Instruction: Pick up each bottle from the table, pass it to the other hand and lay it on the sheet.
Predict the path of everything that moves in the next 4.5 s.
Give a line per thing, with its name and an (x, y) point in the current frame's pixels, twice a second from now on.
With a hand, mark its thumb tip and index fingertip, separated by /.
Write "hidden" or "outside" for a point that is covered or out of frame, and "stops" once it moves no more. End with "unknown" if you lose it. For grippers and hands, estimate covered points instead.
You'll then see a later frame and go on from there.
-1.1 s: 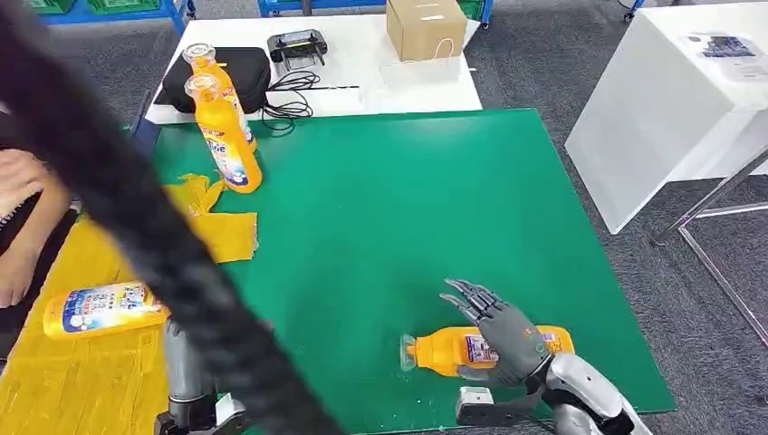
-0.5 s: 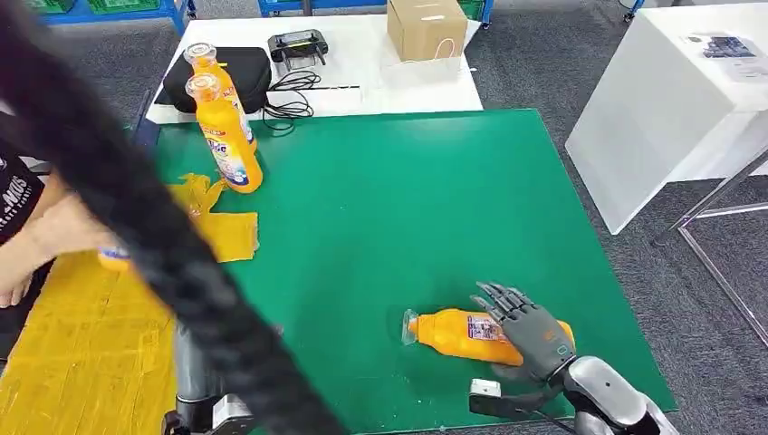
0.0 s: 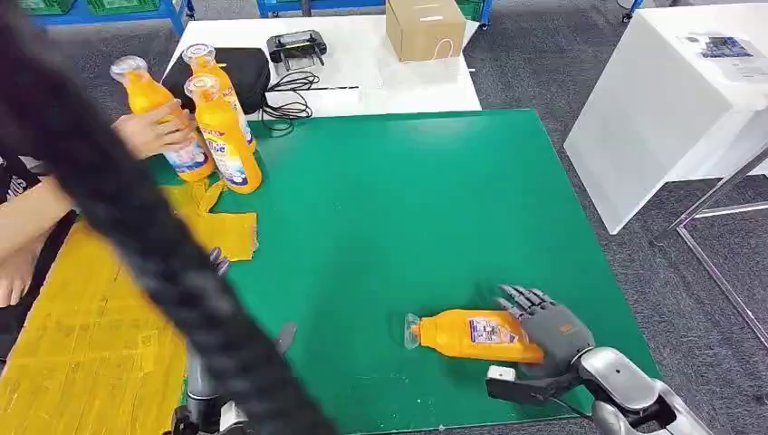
orange bottle: (490, 335) (482, 315) (431, 278) (410, 240) (341, 261) (289, 291) (283, 294) (253, 293) (185, 290) (144, 288)
left robot hand: (292, 324)/(217, 249) (299, 324)/(228, 248) (307, 332)/(243, 248) (314, 337)/(262, 247) (310, 329)/(273, 236) (303, 319)/(273, 228) (297, 314)/(271, 237) (273, 309)/(249, 247) (222, 307)/(195, 248) (192, 305)/(162, 249)
right robot hand: (516, 363)/(496, 299) (509, 340)/(498, 285) (462, 312)/(462, 253) (422, 286)/(439, 227) (344, 310)/(360, 248) (300, 337)/(308, 273) (297, 341)/(303, 277) (306, 335)/(318, 264) (333, 317)/(362, 230) (349, 306)/(389, 209)
human hand on the right: (178, 102)/(192, 123) (145, 131)/(157, 141) (62, 163)/(57, 178) (30, 171)/(17, 189) (28, 166)/(17, 187) stops

